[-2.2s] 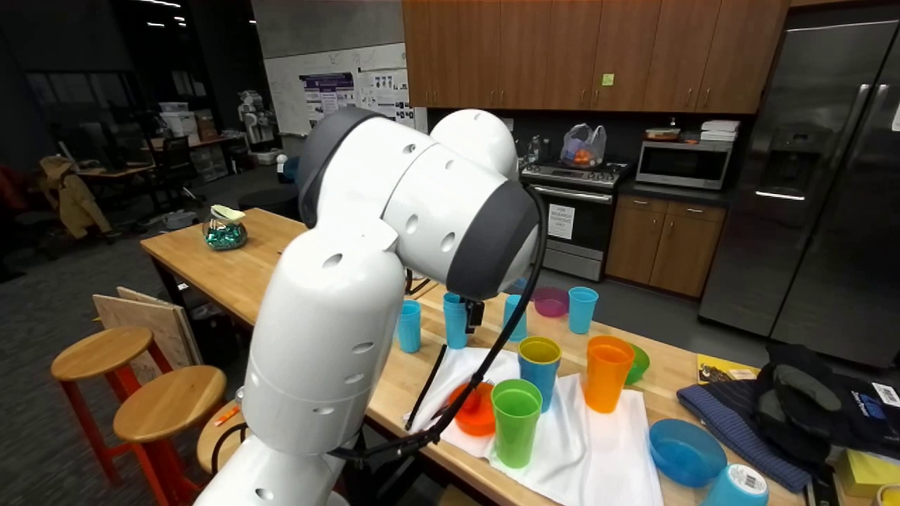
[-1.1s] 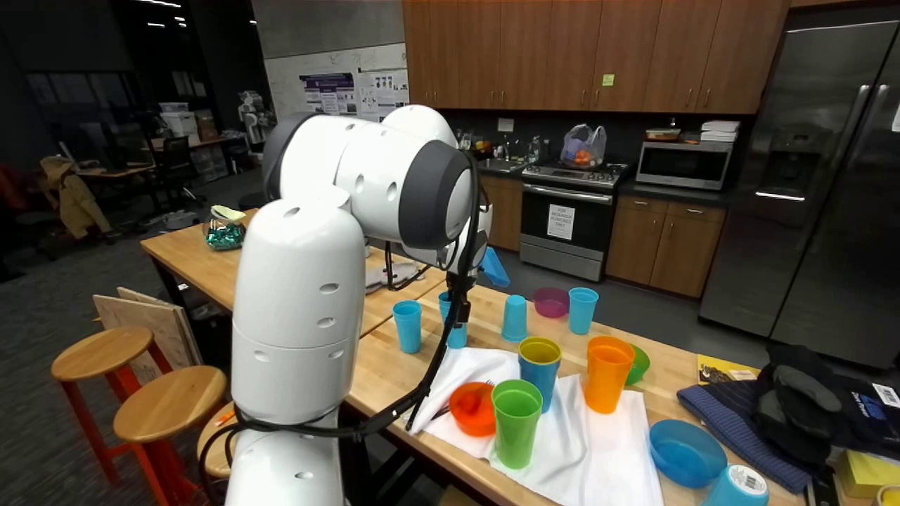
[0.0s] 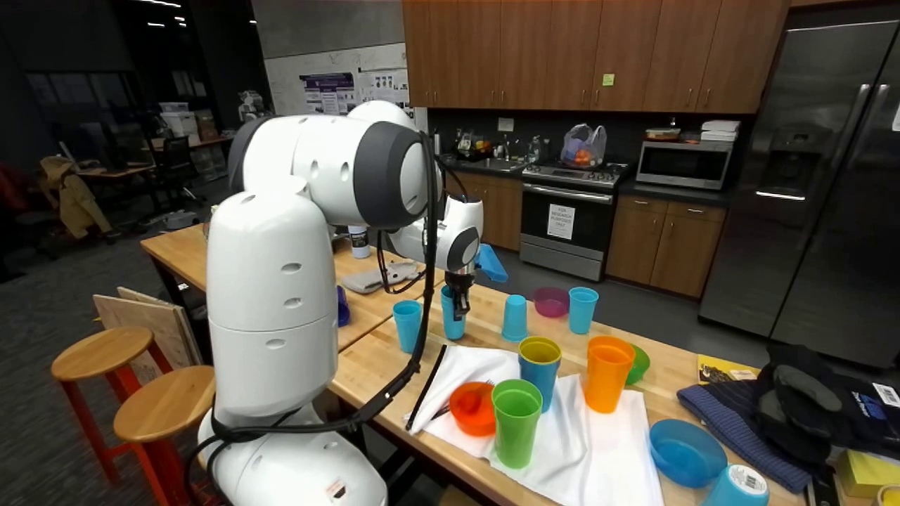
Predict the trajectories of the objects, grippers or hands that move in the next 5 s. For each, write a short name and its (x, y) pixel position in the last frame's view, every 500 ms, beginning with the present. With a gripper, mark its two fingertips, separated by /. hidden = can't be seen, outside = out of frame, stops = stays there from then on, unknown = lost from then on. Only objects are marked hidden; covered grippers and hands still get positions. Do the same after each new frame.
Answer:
light blue plastic cup: (454, 312) (457, 299) (447, 275) (439, 253) (436, 256) (420, 268) (408, 267) (402, 267) (401, 269) (400, 271) (397, 276)
gripper: (457, 318)/(458, 320) (461, 306)/(462, 308) (451, 282)/(452, 284) (443, 260)/(444, 262) (442, 264)/(443, 266) (425, 277)/(426, 279) (413, 275)/(414, 277) (404, 271)/(406, 273) (407, 275)/(408, 277) (407, 276)/(408, 278) (401, 282)/(402, 284)

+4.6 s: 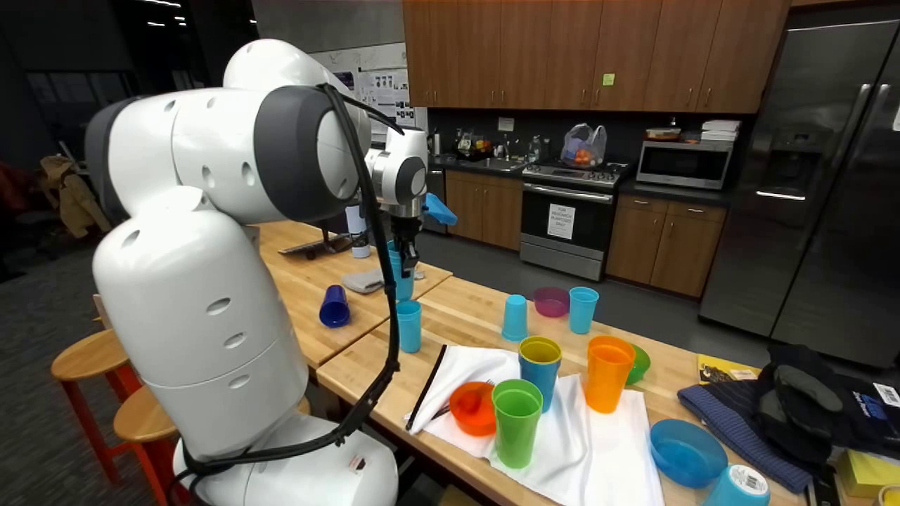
light blue plastic cup: (399, 271) (397, 277) (397, 281) (403, 283) (406, 280) (407, 282) (408, 294) (409, 306) (409, 313) stops
gripper: (405, 277)/(406, 278) (401, 283)/(402, 285) (402, 287)/(403, 289) (407, 291)/(408, 293) (411, 288)/(412, 290) (411, 287)/(412, 289) (409, 284)/(412, 293) (409, 284)/(412, 293) (416, 281)/(422, 297) (446, 271)/(451, 295) (460, 276)/(464, 301)

